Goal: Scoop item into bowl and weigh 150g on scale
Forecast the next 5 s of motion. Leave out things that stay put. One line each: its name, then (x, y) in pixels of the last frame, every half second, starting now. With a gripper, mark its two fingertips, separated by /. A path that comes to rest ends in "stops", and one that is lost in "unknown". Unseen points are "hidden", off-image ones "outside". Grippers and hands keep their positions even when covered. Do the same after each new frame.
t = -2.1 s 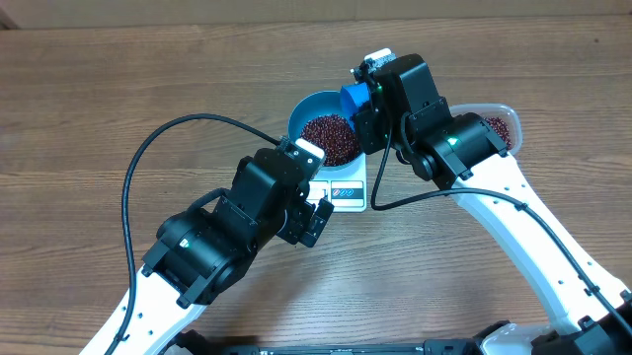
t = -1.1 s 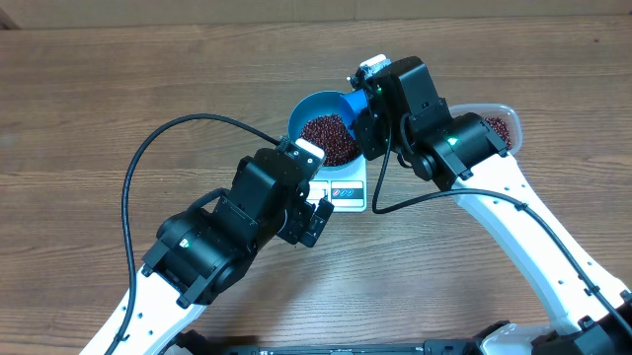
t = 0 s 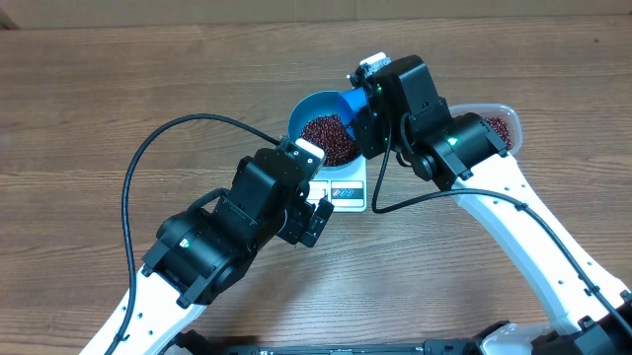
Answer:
robot's right gripper: (364, 115)/(364, 115) (364, 116)/(364, 116) (364, 118)/(364, 118) (364, 119)/(364, 119) (365, 119)/(365, 119) (364, 119)/(364, 119) (364, 119)/(364, 119) (359, 112)/(359, 112) (429, 84)/(429, 84) (503, 87)/(504, 87) (532, 105)/(532, 105)

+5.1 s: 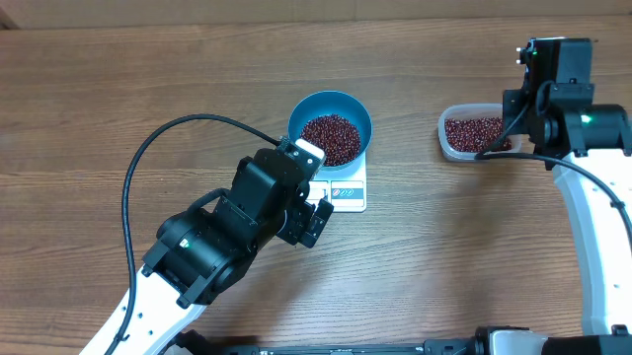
blue plastic scoop: hidden hidden (504, 123) (497, 126) (485, 132) (473, 137) (479, 137) (477, 142) stops
robot's right gripper: (532, 104)/(532, 104) (519, 99)/(519, 99) (517, 100)/(517, 100) (499, 118)/(499, 118) (480, 119)/(481, 122) (468, 111)/(490, 153) (487, 95)/(511, 140) (492, 164)/(526, 205) (491, 177)/(527, 217) (484, 178)/(532, 207) (469, 151)/(523, 171)

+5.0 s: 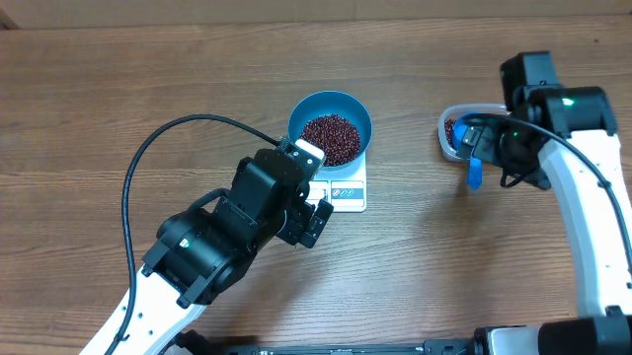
robot's left gripper: (271, 173)/(322, 202) (271, 173)/(322, 202) (271, 173)/(322, 202) (271, 173)/(322, 202) (271, 173)/(322, 202) (269, 176)/(320, 206) (249, 185)/(302, 210) (202, 166)/(261, 179) (169, 186)/(228, 191) (167, 199)/(221, 199) (162, 211)/(215, 206)
robot's right gripper: (469, 151)/(523, 171) (463, 146)/(521, 153) stops

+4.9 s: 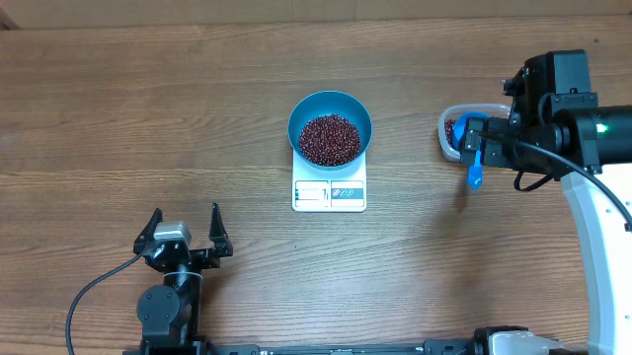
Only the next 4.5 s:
robot's right gripper: (464, 146)/(522, 153) (464, 146)/(522, 153) (464, 146)/(522, 153) (464, 146)/(522, 153) (450, 88)/(505, 93) (433, 114)/(482, 113) (441, 141)/(492, 131) (438, 192)/(487, 183) (449, 199)/(499, 196) (449, 200)/(501, 194)

